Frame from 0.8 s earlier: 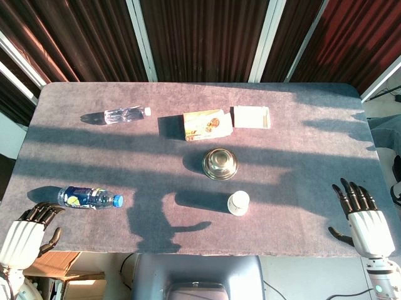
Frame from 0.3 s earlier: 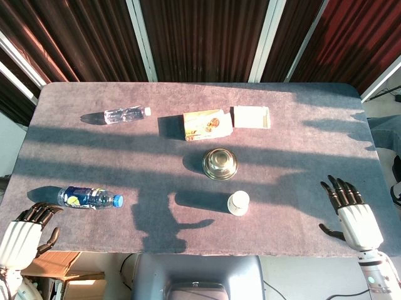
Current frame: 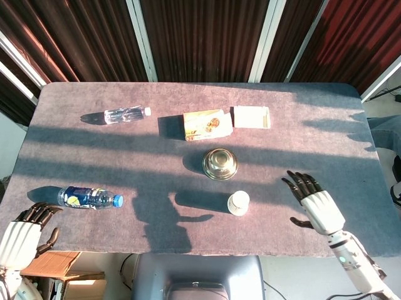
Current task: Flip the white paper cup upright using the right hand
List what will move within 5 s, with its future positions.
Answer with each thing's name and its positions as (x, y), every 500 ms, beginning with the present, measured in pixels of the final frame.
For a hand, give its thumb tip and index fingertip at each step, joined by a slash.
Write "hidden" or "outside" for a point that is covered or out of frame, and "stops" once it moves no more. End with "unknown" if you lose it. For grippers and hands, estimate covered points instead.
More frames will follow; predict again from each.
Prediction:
white paper cup: (239, 203) (239, 203) (239, 203) (240, 204) (241, 201) (234, 199) (235, 202) (243, 197) stops
right robot hand: (291, 218)/(282, 179) (261, 214)/(250, 184) (246, 214)/(233, 186) (244, 214)/(234, 190) (244, 211)/(238, 189) (236, 208)/(234, 186) (238, 211)/(235, 189) (247, 210)/(240, 181) (244, 212)/(232, 183) (241, 212)/(227, 186) (241, 210)/(230, 187)

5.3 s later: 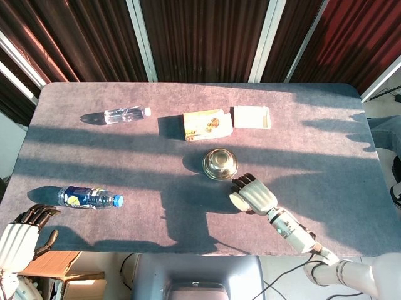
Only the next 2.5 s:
white paper cup: (245, 197) (239, 202) (234, 208) (236, 210) stops
right robot hand: (242, 210)/(232, 189) (236, 215)/(231, 194) (229, 221)/(224, 199) (238, 224)/(231, 189) (259, 222)/(252, 178) (283, 217)/(279, 176)

